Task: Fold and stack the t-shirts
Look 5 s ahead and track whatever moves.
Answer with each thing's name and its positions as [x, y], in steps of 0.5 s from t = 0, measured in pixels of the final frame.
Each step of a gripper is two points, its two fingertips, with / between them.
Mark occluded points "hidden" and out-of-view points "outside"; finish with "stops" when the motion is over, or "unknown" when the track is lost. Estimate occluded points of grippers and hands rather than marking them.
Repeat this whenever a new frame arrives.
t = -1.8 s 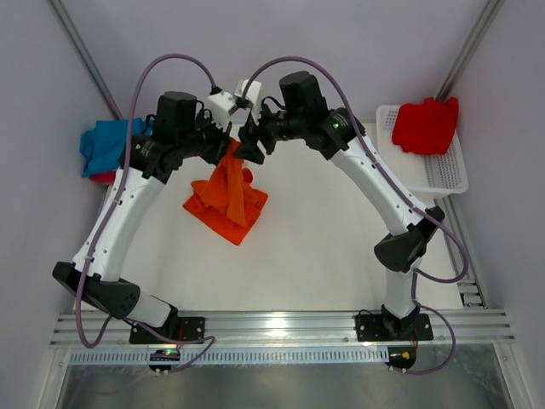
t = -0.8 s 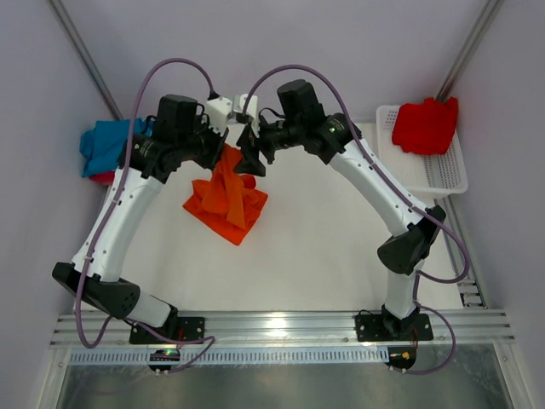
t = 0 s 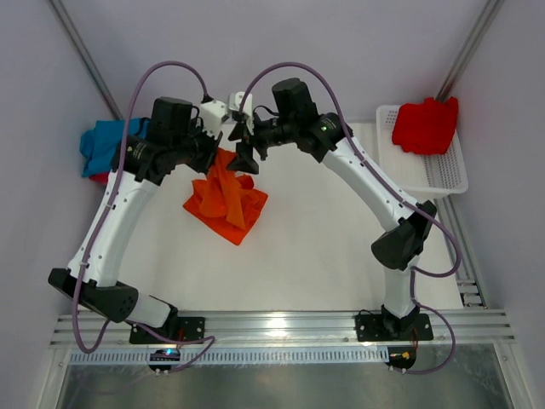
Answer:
orange t-shirt: [226, 200] [226, 202] [227, 199] [228, 196] [241, 194] [255, 192] [258, 191] [259, 191] [263, 190] [260, 177] [259, 176]
robot's left gripper: [218, 159]/[218, 159] [214, 167]/[214, 168] [213, 171]/[213, 171] [221, 156]/[222, 157] [217, 138]/[236, 152] [219, 168]/[240, 185] [225, 193]/[243, 209] [231, 201]/[248, 214] [244, 205]/[246, 207] [228, 143]/[228, 143] [203, 119]/[203, 119]
robot's right gripper: [226, 169]/[228, 142] [228, 171]/[227, 156] [231, 174]/[231, 174] [247, 164]/[247, 164] [280, 138]/[280, 138] [299, 123]/[299, 123] [301, 121]/[301, 121] [301, 122]/[301, 122] [302, 124]/[302, 124] [311, 117]/[311, 117] [314, 114]/[314, 114]

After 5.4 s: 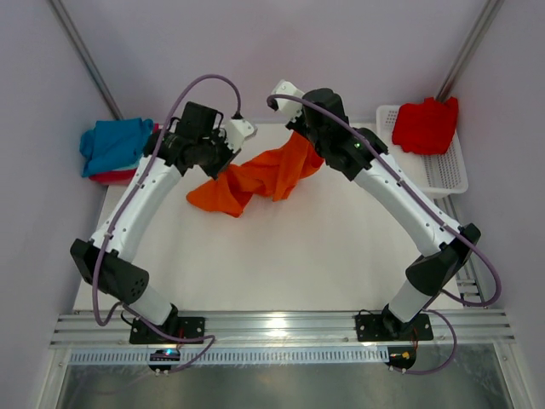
orange t-shirt: [260, 178] [261, 195] [265, 194] [268, 190] [267, 190] [265, 190] stops
robot's left gripper: [227, 169]/[227, 169] [256, 228]/[256, 228] [259, 202]/[259, 202] [248, 164]/[248, 164] [235, 167]/[254, 186] [237, 176]/[258, 200] [247, 219]/[262, 240] [247, 218]/[261, 237] [245, 219]/[258, 237] [248, 222]/[257, 233] [251, 225]/[253, 228]
robot's right gripper: [314, 115]/[314, 115] [314, 117]/[314, 117] [314, 123]/[314, 123] [315, 122]/[315, 122] [317, 130]/[317, 130] stops

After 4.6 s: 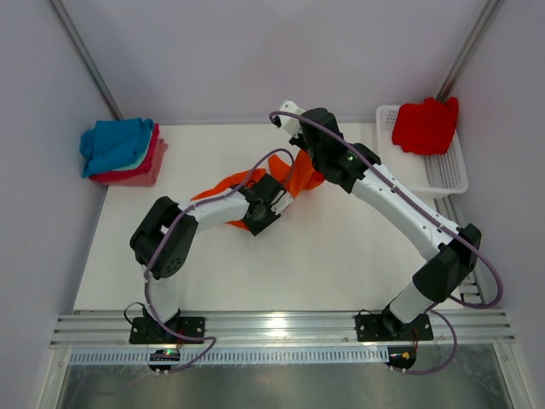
orange t-shirt: [262, 188] [263, 188] [268, 187] [263, 177] [251, 168] [233, 171] [236, 153] [242, 192] [249, 234] [255, 244] [259, 245]
robot's left gripper: [250, 224]/[256, 232] [248, 224]/[250, 226] [248, 209]/[249, 209] [209, 131]/[209, 131] [158, 111]/[158, 111] [131, 101]/[131, 101] [101, 96]/[101, 96] [73, 117]/[73, 117] [116, 151]/[116, 151] [176, 166]/[176, 166] [195, 160]/[195, 160]
robot's right gripper: [320, 132]/[320, 132] [321, 132]/[321, 132] [322, 132]/[322, 132] [330, 125]/[330, 125] [351, 114]/[351, 114] [349, 141]/[349, 141] [376, 93]/[376, 93] [447, 80]/[447, 80] [407, 159]/[407, 159] [340, 198]/[340, 198] [330, 177]/[330, 177]

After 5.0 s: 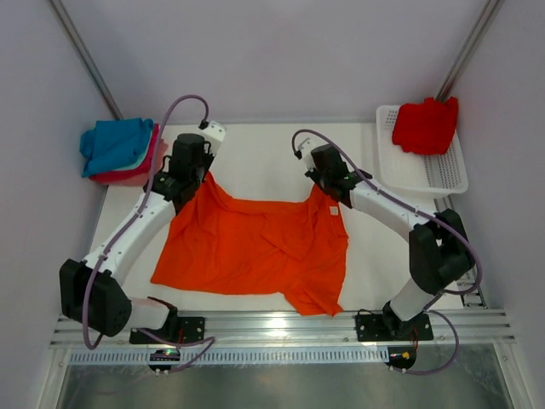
orange t-shirt: [258, 246] [268, 229] [272, 218] stops
robot's left gripper: [195, 161]/[195, 161] [199, 155]/[199, 155] [194, 146]/[194, 146] [197, 154]/[197, 154] [205, 156]/[205, 156] [206, 158]/[206, 158] [207, 159]/[207, 159] [208, 161]/[208, 161] [209, 161]/[209, 161] [210, 161]/[210, 161] [204, 159]/[204, 159]
robot's right gripper: [330, 179]/[330, 179] [337, 152]/[337, 152] [340, 158]/[361, 145] [331, 158]/[356, 140] [339, 241]/[347, 219] [333, 223]/[343, 201] [311, 233]/[316, 209] [313, 227]/[320, 205] [317, 220]/[318, 217] [320, 214]/[320, 214] [321, 144]/[321, 144]

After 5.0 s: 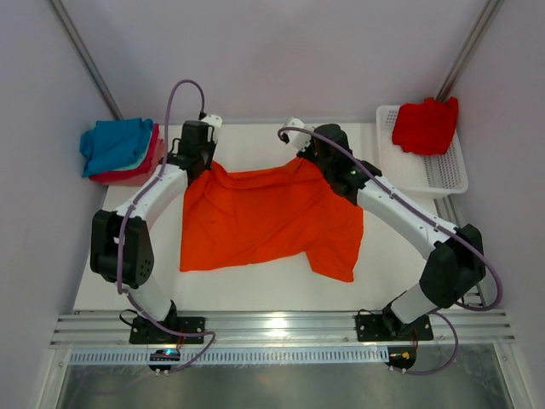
orange t-shirt: [272, 216] [282, 188] [291, 161] [228, 214] [178, 260] [184, 248] [197, 208] [201, 200] [201, 206] stops
robot's left gripper: [202, 158]/[202, 158] [169, 113]/[169, 113] [122, 118]/[122, 118] [104, 161]/[104, 161] [127, 160]/[127, 160] [160, 113]/[160, 113] [147, 64]/[148, 64] [132, 100]/[132, 100] [134, 106]/[134, 106] [141, 116]/[141, 116] [154, 126]/[154, 126]
robot's right gripper: [321, 141]/[321, 141] [344, 92]/[344, 92] [443, 64]/[443, 64] outside [366, 155]/[387, 137] [309, 206]/[321, 183] [272, 269]/[269, 246] [239, 258]/[237, 234] [233, 257]/[233, 232] [214, 263]/[211, 236] [215, 273]/[211, 248]

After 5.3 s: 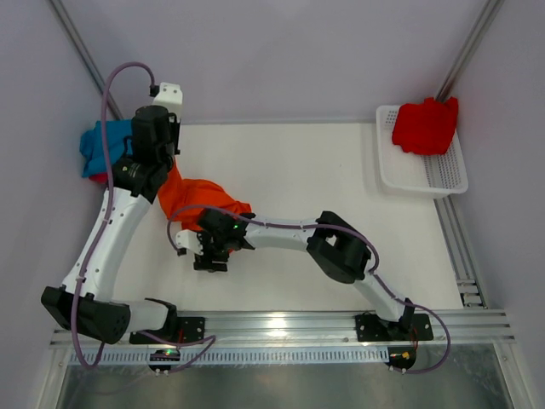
orange t-shirt: [201, 210] [204, 209] [214, 199] [223, 192] [233, 186] [247, 182] [258, 177] [266, 170] [274, 153] [292, 145] [298, 201]
robot's left gripper: [163, 131]/[163, 131] [163, 133]/[164, 133] [156, 132]/[156, 132] [152, 130]/[152, 130] [149, 126]/[150, 126] [153, 127]/[153, 127] [154, 129]/[154, 129] [159, 132]/[159, 132] [149, 120]/[149, 120] [121, 124]/[121, 124] [134, 140]/[134, 140]
robot's right gripper: [211, 271]/[208, 252] [207, 255]/[207, 255] [265, 212]/[265, 212] [275, 193]/[275, 193] [298, 178]/[298, 178] [311, 180]/[311, 180] [330, 154]/[330, 154] [334, 145]/[334, 145] [356, 79]/[356, 79] [425, 91]/[425, 91] [367, 137]/[367, 137]

